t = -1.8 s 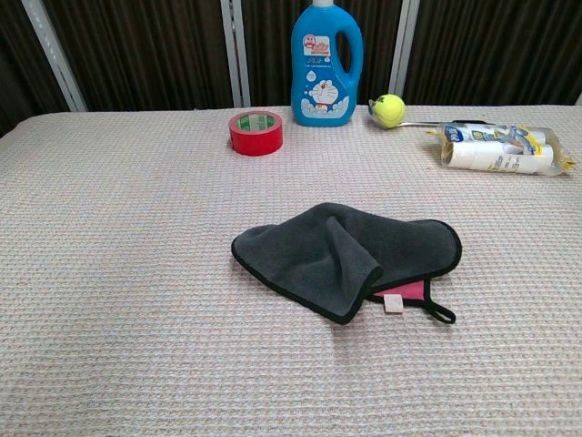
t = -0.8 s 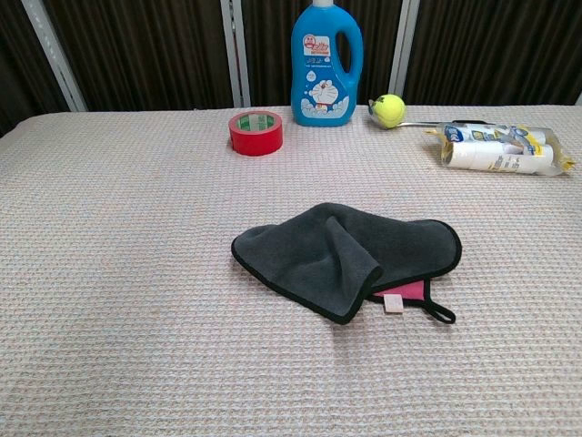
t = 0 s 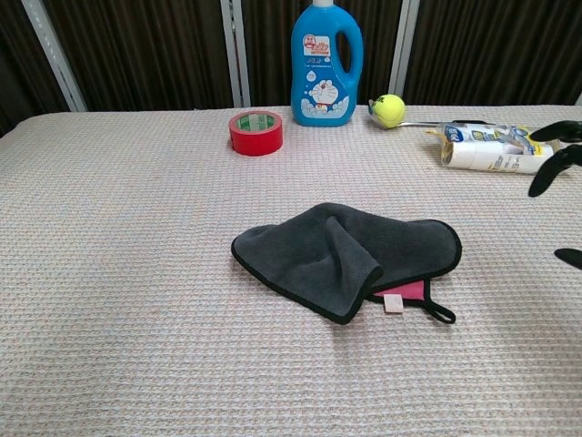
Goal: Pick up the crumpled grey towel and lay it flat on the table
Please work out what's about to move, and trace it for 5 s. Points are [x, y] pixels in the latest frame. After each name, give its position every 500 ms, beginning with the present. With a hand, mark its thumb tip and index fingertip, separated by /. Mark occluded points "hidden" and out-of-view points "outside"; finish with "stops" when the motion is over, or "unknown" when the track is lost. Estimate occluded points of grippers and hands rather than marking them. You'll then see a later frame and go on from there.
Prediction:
grey and pink towel: [346, 259] [346, 259] [346, 259] [346, 259] [346, 260] [346, 260] [346, 260] [354, 244] [361, 223] [356, 206] [352, 194]
right robot hand: [556, 252]/[531, 195] [448, 286]/[430, 230] [397, 296]/[384, 243] [366, 294]/[351, 244] [375, 288]/[373, 259] [379, 285]/[385, 268] [372, 286]/[377, 269] [385, 218]/[391, 201] [400, 135]/[408, 119] [389, 87]/[398, 75] [362, 58]/[368, 46]

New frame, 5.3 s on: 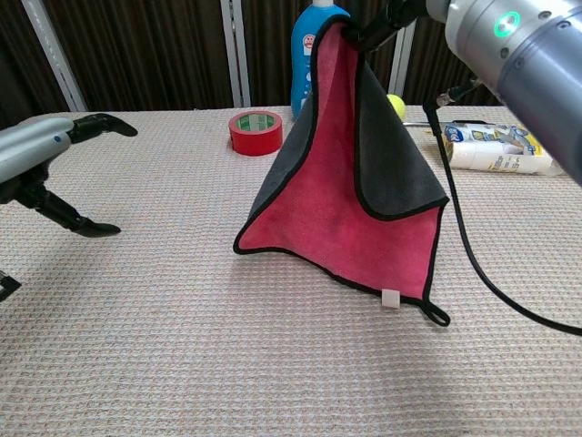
grey and pink towel: [350, 182] [337, 168] [338, 155] [340, 147] [343, 142] [340, 138] [332, 136] [326, 130] [314, 108] [313, 80] [315, 74]
left robot hand: [119, 230]/[136, 134] [166, 241]/[177, 177] [197, 237]/[204, 191] [239, 232]/[239, 166] [253, 208]/[256, 159] [246, 186]/[249, 167] [238, 179]/[236, 168] [226, 154]/[225, 142] [207, 80]/[206, 62] [194, 25]/[192, 10] [194, 13]/[192, 3]
right robot hand: [345, 33]/[351, 19] [334, 27]/[343, 14] [338, 5]/[346, 0] [347, 0]/[355, 0] [357, 0]/[364, 0] [361, 0]/[367, 0] [365, 0]/[371, 0] [378, 0]/[385, 0] [406, 1]/[412, 0] [433, 0]/[439, 0] [445, 3]/[450, 0]

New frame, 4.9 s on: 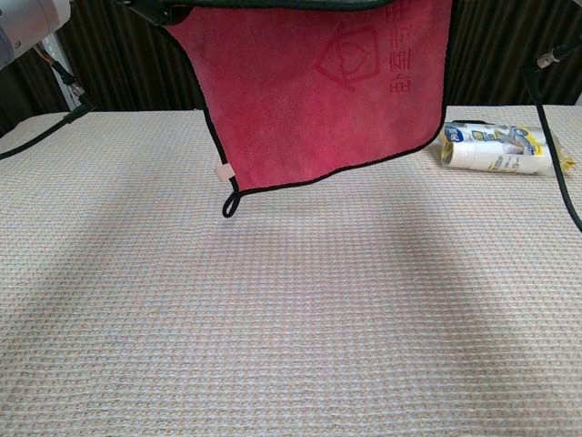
grey and pink towel: [313, 71] [323, 87] [336, 89] [340, 97] [343, 132] [342, 169] [347, 202] [352, 221] [355, 239] [354, 258] [352, 271]
left robot hand: [190, 9]/[188, 0] [211, 29]/[209, 15] [238, 21]/[237, 6] [245, 32]/[244, 17] [236, 90]/[240, 74] [226, 151]/[231, 135] [224, 194]/[231, 178] [220, 235]/[228, 217] [217, 272]/[224, 254] [216, 303]/[226, 283] [220, 326]/[233, 300]
right robot hand: [446, 0]/[450, 0] [443, 15]/[447, 0] [436, 9]/[441, 0] [445, 22]/[451, 7] [450, 72]/[458, 57] [453, 122]/[466, 109] [471, 172]/[487, 161] [493, 201]/[515, 191] [512, 225]/[535, 215] [513, 249]/[538, 241] [508, 271]/[531, 262]

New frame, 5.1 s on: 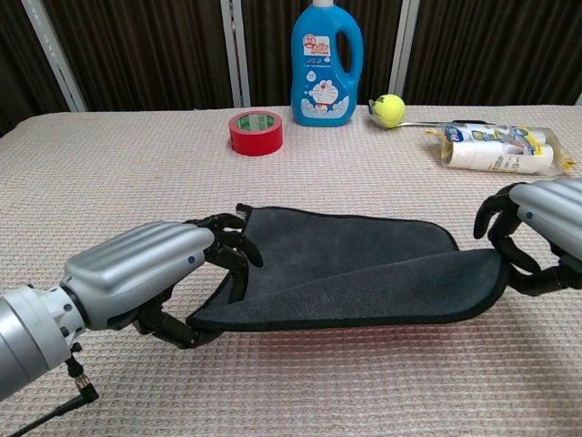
grey and pink towel: [352, 274] [353, 286] [354, 296] [357, 306] [358, 313] stops
left robot hand: [221, 330]/[235, 303] [219, 346]/[240, 317] [219, 359]/[247, 317] [215, 389]/[260, 305] [206, 399]/[267, 274] [196, 386]/[256, 254] [184, 336]/[253, 258] [179, 331]/[256, 244] [92, 304]/[160, 173] outside outside
right robot hand: [507, 275]/[530, 267] [506, 293]/[533, 286] [505, 307]/[534, 302] [514, 312]/[536, 306] [528, 318]/[517, 290] [538, 310]/[471, 214] [540, 296]/[478, 199] [540, 287]/[481, 188] [525, 298]/[461, 197] [511, 339]/[429, 242] [511, 393]/[414, 306]

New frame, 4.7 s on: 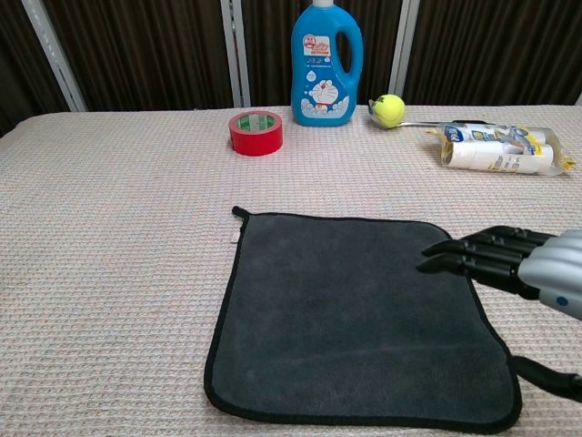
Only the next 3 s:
right robot hand: [509, 361]/[417, 268] [513, 415]/[412, 332] [508, 429]/[414, 369] [510, 435]/[418, 387] [529, 405]/[435, 338] [580, 305]/[513, 216] outside

